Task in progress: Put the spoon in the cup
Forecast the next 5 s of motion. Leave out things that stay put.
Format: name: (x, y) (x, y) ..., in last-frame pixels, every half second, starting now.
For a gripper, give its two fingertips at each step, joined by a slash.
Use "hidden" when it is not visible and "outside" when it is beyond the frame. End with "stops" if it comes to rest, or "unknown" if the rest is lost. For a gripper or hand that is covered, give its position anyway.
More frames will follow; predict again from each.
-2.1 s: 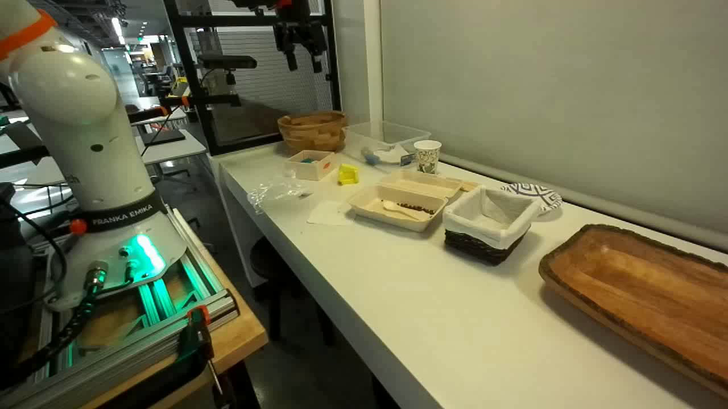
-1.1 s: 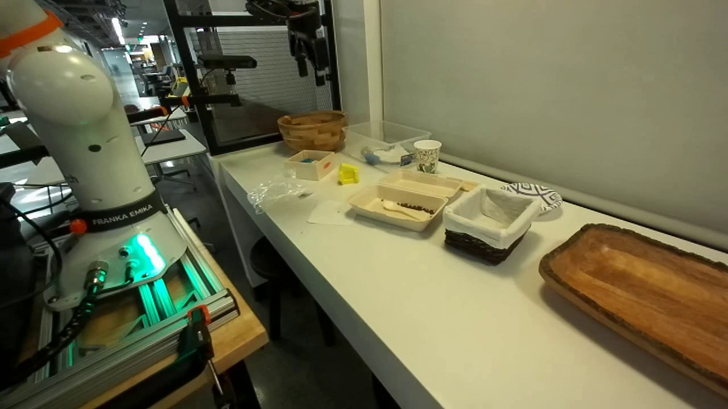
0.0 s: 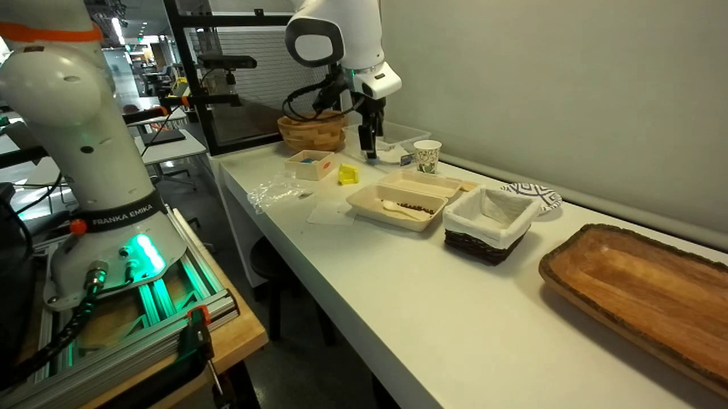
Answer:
pale wooden spoon: (400, 210) (400, 210) (400, 210) (400, 210) (400, 210) (400, 210) (400, 210) (400, 210) (403, 208) (422, 172) (436, 139)
gripper: (373, 158)/(379, 137) (390, 185)/(405, 164) (391, 191)/(408, 171) (390, 196)/(406, 177) (400, 204)/(415, 188) (404, 210)/(414, 199) (401, 211)/(411, 201) (401, 214)/(408, 206) (405, 210)/(408, 207) (422, 175)/(424, 173) (440, 131)/(441, 127)

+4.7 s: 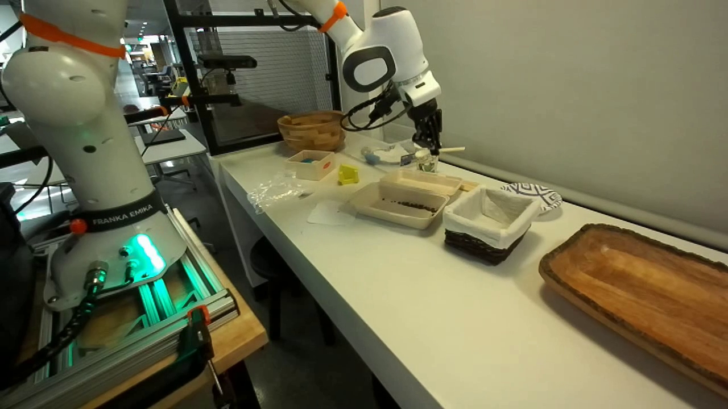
pale wooden spoon: (438, 152) (435, 127) (437, 112) (441, 114) (441, 118) (439, 127) (437, 131) (435, 135) (433, 142) (431, 151) (431, 151)
gripper: (436, 154)/(437, 150) (431, 116)/(431, 113) (435, 116)/(435, 113) (442, 116)/(441, 113) (441, 120)/(439, 118) (441, 128)/(439, 126) (439, 133)/(437, 131) (437, 137)/(435, 135) (435, 141)/(432, 138) (436, 135)/(429, 126) (422, 111)/(414, 100)

